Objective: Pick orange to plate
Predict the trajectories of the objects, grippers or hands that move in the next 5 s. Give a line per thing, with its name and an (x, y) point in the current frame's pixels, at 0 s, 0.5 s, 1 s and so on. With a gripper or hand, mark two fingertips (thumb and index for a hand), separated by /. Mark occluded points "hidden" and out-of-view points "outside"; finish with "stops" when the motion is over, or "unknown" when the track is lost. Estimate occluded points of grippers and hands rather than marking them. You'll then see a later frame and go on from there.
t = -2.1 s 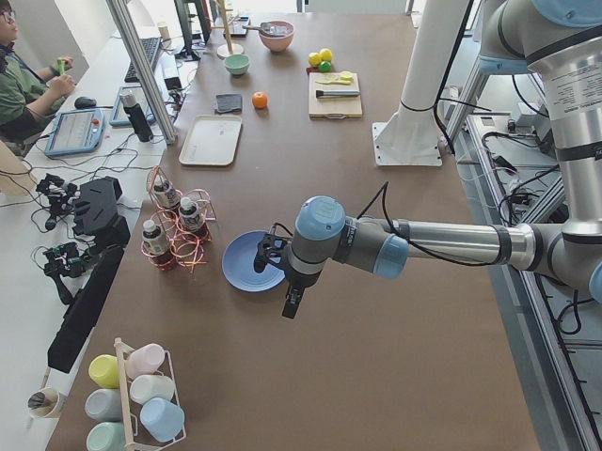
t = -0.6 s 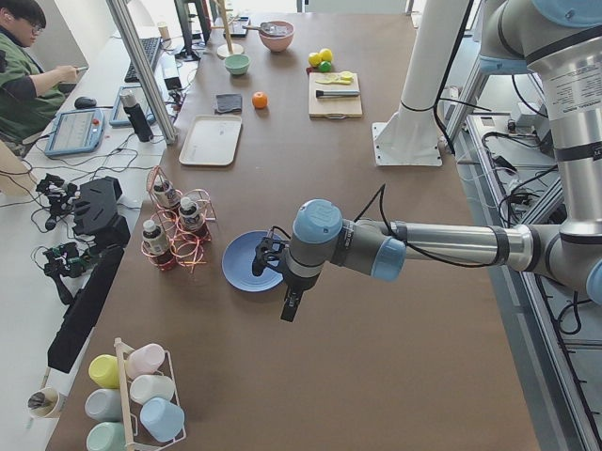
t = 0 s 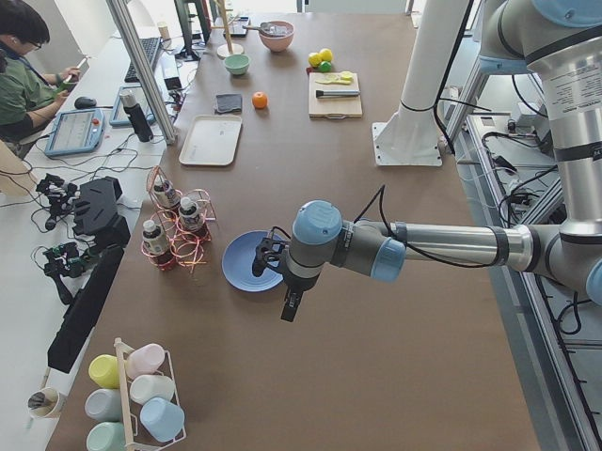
right gripper (near arm): (287, 320)/(289, 315) (279, 315)/(280, 309) (271, 313)/(273, 307) (271, 317)/(273, 311) (271, 319)/(273, 313) (269, 319)/(270, 313) (266, 319)/(267, 312) (265, 312)/(266, 304) (265, 305)/(265, 296) (267, 302)/(267, 293) (269, 300)/(269, 291)
human hand on the left: (66, 91)/(70, 94) (55, 110)/(60, 111) stops
human hand on the right: (74, 70)/(80, 71) (75, 72)/(80, 75) (77, 74)/(81, 76) (77, 75)/(82, 77) (76, 76)/(80, 77) (73, 76)/(78, 78) (70, 77)/(75, 79) (69, 83)/(74, 85) (68, 89)/(73, 92) stops

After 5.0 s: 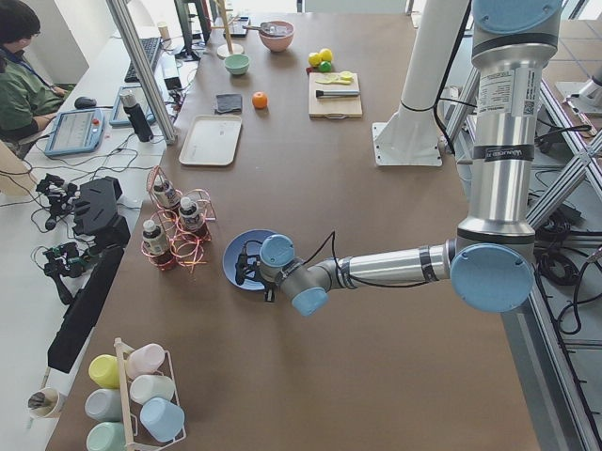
blue plate: (255, 259) (270, 249) (269, 210) (271, 168) (279, 136) (295, 126) (298, 134) stops
right gripper (near arm): (269, 301)/(269, 292) (266, 289)/(267, 281) (267, 249)/(268, 242) (275, 202)/(275, 195) (290, 162)/(289, 157) (309, 146)/(307, 143) (312, 151)/(309, 147) (310, 148)/(306, 146) (304, 147)/(301, 145) (298, 148)/(294, 146) (291, 148)/(288, 146)
left gripper (far arm): outside outside outside outside (271, 44)/(271, 41) (260, 66)/(260, 62) (256, 75)/(256, 70) (256, 88)/(256, 83) (258, 93)/(258, 88) stops
human hand on the left: (53, 114)/(57, 113) (53, 114)/(57, 113) (53, 114)/(57, 113) (53, 114)/(57, 113) (53, 114)/(57, 113) (53, 114)/(57, 113) (53, 114)/(57, 113) (57, 108)/(62, 106) (59, 105)/(64, 103) stops
human hand on the right: (63, 90)/(68, 94) (69, 84)/(74, 87) (70, 82)/(75, 86) (70, 81)/(75, 85) (67, 82)/(73, 87) (62, 88)/(67, 94) (61, 88)/(65, 94) (65, 84)/(70, 90) (69, 81)/(75, 86) (72, 78)/(78, 82) (75, 75)/(82, 79)

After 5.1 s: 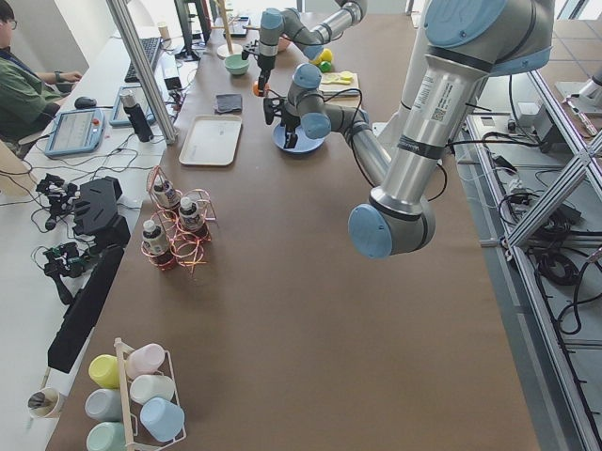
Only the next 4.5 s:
orange fruit: (261, 88) hidden hidden hidden (300, 133) stops
right gripper (near arm): (290, 148)/(287, 147) (276, 174)/(274, 171) (262, 199)/(261, 196) (254, 214)/(254, 210) (255, 216)/(255, 212) (255, 232)/(255, 228) (255, 252)/(256, 248) (257, 277)/(258, 273) (259, 301)/(261, 297) (261, 325)/(263, 321)
left gripper (far arm): (261, 93)/(261, 86) (278, 108)/(278, 101) (295, 123)/(295, 116) (302, 129)/(302, 123) (299, 127)/(299, 121) (290, 93)/(290, 89) (279, 53)/(279, 49) outside outside outside

